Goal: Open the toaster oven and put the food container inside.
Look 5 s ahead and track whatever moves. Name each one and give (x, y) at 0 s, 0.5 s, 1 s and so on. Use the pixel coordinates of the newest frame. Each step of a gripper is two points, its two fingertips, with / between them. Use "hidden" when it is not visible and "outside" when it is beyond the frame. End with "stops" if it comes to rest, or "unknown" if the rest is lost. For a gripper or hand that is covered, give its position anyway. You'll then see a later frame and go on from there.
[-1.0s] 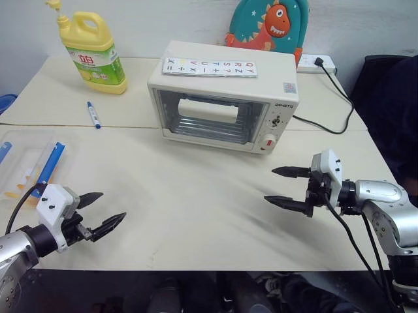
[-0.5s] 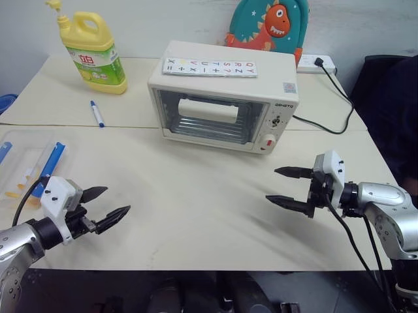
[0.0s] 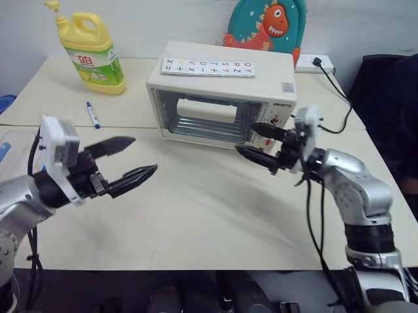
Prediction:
glass oven door with white handle: (208, 120) (208, 120) (204, 135) (203, 142) (201, 156) (200, 168) stops
clear food container with blue clips and fries: (25, 168) (25, 168) (25, 168) (25, 168) (25, 168) (25, 168) (25, 168) (25, 168) (25, 168) (30, 158) (49, 149)
left gripper: (135, 139)/(157, 166) (150, 123)/(170, 152) (157, 108)/(163, 119) (171, 116)/(174, 122) (175, 145)/(177, 148) (161, 171)/(162, 174) (102, 187)/(109, 191) outside (5, 184)/(7, 188) (12, 172)/(12, 177) (26, 161)/(25, 165)
right gripper: (251, 126)/(235, 147) (223, 117)/(209, 139) (217, 144)/(209, 171) (216, 151)/(210, 179) (265, 175)/(257, 206) (263, 146)/(259, 183) (231, 142)/(236, 177) (218, 138)/(229, 173) (224, 145)/(231, 180) (232, 148)/(236, 183) (252, 148)/(253, 182)

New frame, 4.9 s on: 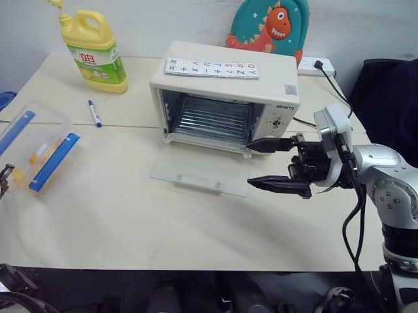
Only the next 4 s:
clear food container with blue clips and fries: (33, 150) (115, 143) (176, 153) (199, 158) (200, 152) (208, 136) (213, 121) (210, 112) (208, 115)
left gripper: (13, 166)/(12, 170) (76, 142)/(77, 145) (142, 137)/(143, 141) (163, 117)/(165, 120) (154, 119)/(155, 122) (170, 129)/(172, 132) (188, 135)/(189, 138) (191, 127)/(191, 129) (165, 132)/(176, 153)
right gripper: (246, 146)/(247, 181) (278, 155)/(276, 186) (279, 163)/(272, 195) (278, 170)/(271, 198) (262, 176)/(258, 193) (240, 165)/(237, 174) (222, 150)/(221, 153) (226, 131)/(225, 134) (252, 168)/(251, 170)

